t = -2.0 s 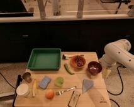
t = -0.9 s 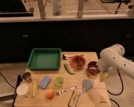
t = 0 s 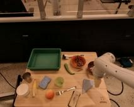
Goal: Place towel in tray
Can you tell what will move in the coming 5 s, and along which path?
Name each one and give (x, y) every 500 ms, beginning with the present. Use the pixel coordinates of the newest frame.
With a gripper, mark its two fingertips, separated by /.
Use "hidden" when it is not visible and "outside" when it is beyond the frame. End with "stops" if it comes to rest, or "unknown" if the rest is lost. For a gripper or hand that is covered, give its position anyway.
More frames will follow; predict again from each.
robot's right gripper: (96, 87)/(92, 72) (94, 89)/(90, 75) (93, 91)/(89, 76) (93, 91)/(89, 77) (93, 90)/(89, 79) (92, 85)/(91, 82) (90, 81)/(90, 79) (93, 87)/(90, 78) (93, 87)/(89, 77) (94, 89)/(88, 76) (94, 91)/(87, 77)

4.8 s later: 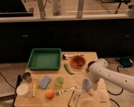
gray-blue folded towel: (87, 85) (87, 85) (87, 85) (88, 89) stops
robot's right gripper: (94, 91)/(88, 77) (94, 91)/(87, 77) (93, 90)/(87, 79) (92, 86)/(90, 83) (90, 81)/(89, 80) (96, 87)/(91, 78) (97, 90)/(89, 76) (97, 91)/(90, 80) (98, 94)/(89, 80) (97, 95)/(89, 82) (96, 96)/(89, 83)

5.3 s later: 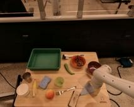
gray-blue folded towel: (88, 90) (87, 90) (86, 89) (84, 86) (83, 83) (81, 81) (79, 80) (77, 79) (75, 78) (73, 77) (71, 76)
robot's right gripper: (95, 94)/(90, 86) (93, 90)/(92, 89) (92, 87)/(92, 86) (90, 84)/(90, 83) (88, 80)/(87, 79) (87, 79)/(85, 76) (87, 80)/(83, 74) (84, 78)/(82, 75) (83, 77)/(80, 74) (80, 75)/(78, 73) (77, 74)/(76, 73)

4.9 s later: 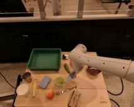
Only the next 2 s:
gray-blue folded towel: (71, 76) (69, 75) (68, 74) (65, 71) (62, 69)
robot's right gripper: (77, 74)/(76, 73) (75, 74)/(73, 72) (73, 72)/(72, 71) (70, 69)/(70, 68) (68, 67)/(67, 66)

